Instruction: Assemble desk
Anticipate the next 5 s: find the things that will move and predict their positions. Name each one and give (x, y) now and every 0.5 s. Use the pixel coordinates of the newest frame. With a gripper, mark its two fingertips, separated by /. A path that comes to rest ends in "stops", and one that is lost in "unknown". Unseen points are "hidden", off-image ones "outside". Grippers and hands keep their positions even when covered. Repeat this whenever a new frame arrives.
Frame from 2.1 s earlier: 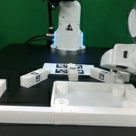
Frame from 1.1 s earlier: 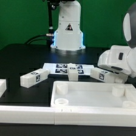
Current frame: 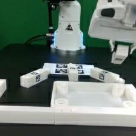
white desk leg: (120, 54) (121, 50) (123, 53) (125, 51) (129, 60) (130, 71) (134, 77) (133, 80) (133, 82) (133, 82) (135, 82)
gripper: (117, 50)/(127, 51) (116, 42)/(128, 41) (116, 41)/(128, 41) (117, 35)/(130, 34) (126, 45)/outside (123, 54)/(135, 55) (131, 62)/outside (131, 66)/outside (130, 68)/outside (125, 68)/outside (122, 64)/outside

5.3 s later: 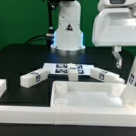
white desk leg: (135, 82) (134, 82) (133, 82) (132, 82) (131, 82) (131, 82) (131, 82) (133, 82) (133, 83) stops
gripper: (126, 67)/outside (126, 69)/outside (130, 69)/outside (129, 69)/outside (129, 68)/outside (118, 66)/outside (123, 65)/outside (131, 65)/outside (135, 65)/outside (132, 65)/outside (122, 67)/outside

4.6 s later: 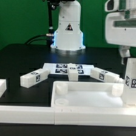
gripper: (127, 66)/outside (121, 67)/outside (124, 68)/outside (128, 68)/outside (127, 67)/(135, 69) (127, 66)/(135, 70) (126, 66)/outside (120, 69)/outside (129, 69)/outside (129, 68)/outside (133, 68)/outside

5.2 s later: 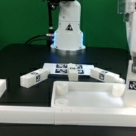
gripper: (135, 68)/outside (129, 66)/outside (126, 68)/outside (122, 69)/outside (128, 69)/outside (132, 68)/(135, 71) (125, 68)/outside (121, 69)/outside (123, 70)/outside (130, 70)/outside (131, 70)/outside

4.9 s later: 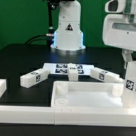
white desk leg: (132, 86) (131, 86) (132, 85) (129, 85) stops
white desk top: (96, 98) (95, 98) (92, 93) (92, 96) stops
gripper: (132, 70)/outside (132, 69)/outside outside outside outside outside outside outside outside outside (132, 53)/outside

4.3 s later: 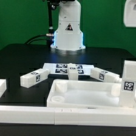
white desk leg: (73, 72) (73, 72) (73, 72) (73, 72) (73, 72) (73, 72) (73, 72) (73, 72) (73, 72) (72, 71) (72, 66)
gripper: outside outside (106, 56)/(131, 57) (97, 59)/(120, 59) (66, 64)/(87, 64) (68, 64)/(89, 62) (65, 65)/(86, 65) (64, 68)/(84, 68) (64, 72)/(83, 74) (67, 72)/(78, 74) (67, 60)/(76, 61)

